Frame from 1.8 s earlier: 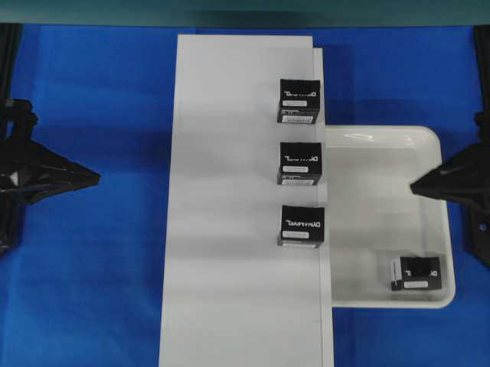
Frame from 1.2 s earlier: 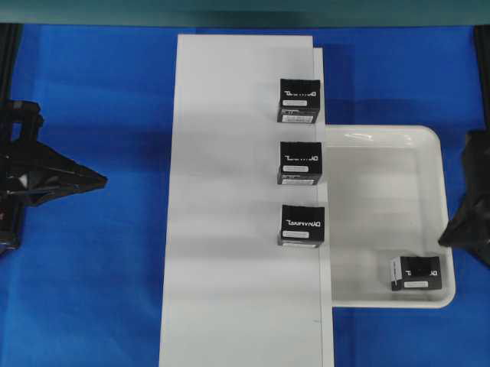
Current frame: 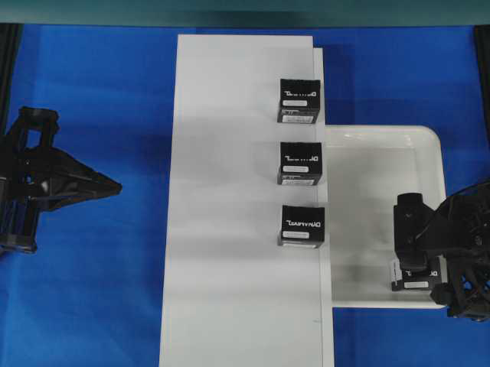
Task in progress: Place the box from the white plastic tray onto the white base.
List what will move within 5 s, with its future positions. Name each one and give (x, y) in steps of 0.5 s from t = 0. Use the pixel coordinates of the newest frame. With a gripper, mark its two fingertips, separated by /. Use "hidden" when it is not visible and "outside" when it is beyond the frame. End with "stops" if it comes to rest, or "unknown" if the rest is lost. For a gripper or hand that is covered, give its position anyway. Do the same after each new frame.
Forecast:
black Dynamixel box: (416, 274) (416, 274) (416, 274) (416, 274) (416, 274) (416, 273) (416, 273) (420, 272) (426, 274) (398, 285) (353, 300)
robot's left gripper: (119, 194)/(119, 194) (118, 197)/(118, 197) (118, 198)/(118, 198) (118, 197)/(118, 197) (118, 197)/(118, 197) (118, 197)/(118, 197) (118, 197)/(118, 197) (117, 197)/(117, 197) (117, 197)/(117, 197) (117, 196)/(117, 196) (103, 192)/(103, 192)
robot's right gripper: (436, 303)/(431, 252) (428, 305)/(425, 250) (428, 299)/(425, 245) (424, 301)/(422, 248) (418, 304)/(415, 251) (419, 303)/(417, 251) (418, 294)/(416, 263) (421, 294)/(419, 262) (440, 295)/(435, 257) (424, 303)/(418, 260) (352, 326)/(350, 283)

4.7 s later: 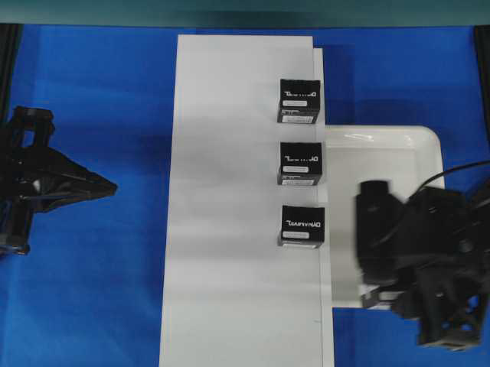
black Dynamixel box: (387, 290) (331, 306) (303, 308) (304, 302) stops
robot's left gripper: (112, 194)/(112, 194) (99, 192)/(99, 192) (87, 189)/(87, 189) (83, 198)/(83, 198) (74, 195)/(74, 195) (74, 195)/(74, 195) (74, 196)/(74, 196) (75, 197)/(75, 197) (75, 198)/(75, 198) (77, 199)/(77, 199) (58, 192)/(58, 192)
robot's right gripper: (398, 311)/(394, 269) (331, 330)/(331, 288) (298, 336)/(299, 296) (298, 329)/(300, 291) (298, 326)/(300, 289) (299, 325)/(301, 288) (300, 329)/(302, 270) (293, 333)/(294, 272) (307, 334)/(305, 262) (347, 297)/(340, 225) (422, 242)/(410, 173)

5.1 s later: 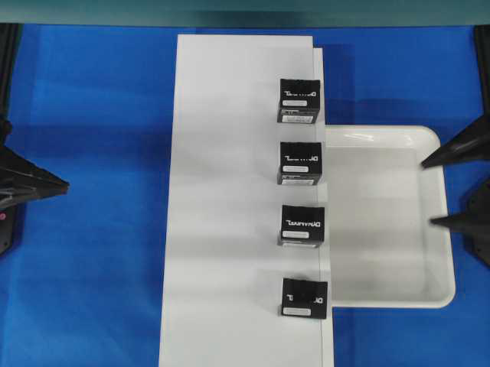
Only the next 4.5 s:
robot's left gripper: (51, 190)/(51, 190) (46, 188)/(46, 188) (41, 186)/(41, 186) (38, 184)/(38, 184) (37, 184)/(37, 184) (36, 183)/(36, 183) (38, 178)/(38, 178) (33, 172)/(33, 172) (35, 173)/(35, 173) unknown
robot's right gripper: (440, 227)/(429, 158) outside/(488, 111) outside (488, 171)/(485, 107) (488, 191)/(479, 123) (484, 195)/(475, 126) (473, 201)/(464, 134) (478, 203)/(467, 135) (481, 204)/(469, 135) unknown

